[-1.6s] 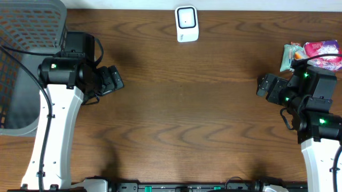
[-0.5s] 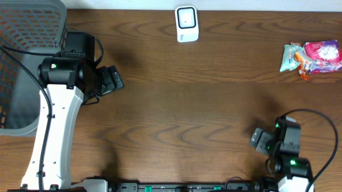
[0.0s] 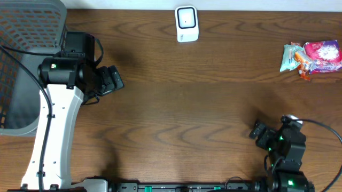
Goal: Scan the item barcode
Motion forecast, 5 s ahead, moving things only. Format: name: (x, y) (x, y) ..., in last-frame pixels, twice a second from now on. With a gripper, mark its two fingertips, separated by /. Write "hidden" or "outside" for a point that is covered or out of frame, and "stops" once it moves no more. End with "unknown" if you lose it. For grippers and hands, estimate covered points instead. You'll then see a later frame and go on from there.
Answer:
right gripper: (256, 121)/(284, 116) (255, 113)/(284, 113) (254, 106)/(284, 110) (254, 106)/(285, 110) (254, 107)/(286, 109) (256, 105)/(288, 108) (255, 105)/(287, 109) (253, 107)/(287, 109) stops

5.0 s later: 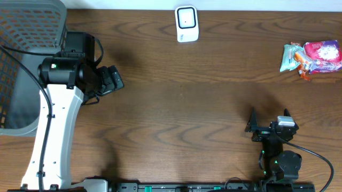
left gripper: (102, 72)/(110, 90) (102, 72)/(110, 90) (102, 72)/(110, 90) (102, 72)/(110, 90) (94, 78)/(105, 91) (90, 89)/(106, 97) (87, 103)/(111, 106) (85, 115)/(115, 113) (83, 112)/(114, 109) (82, 105)/(113, 103) (81, 103)/(112, 101)

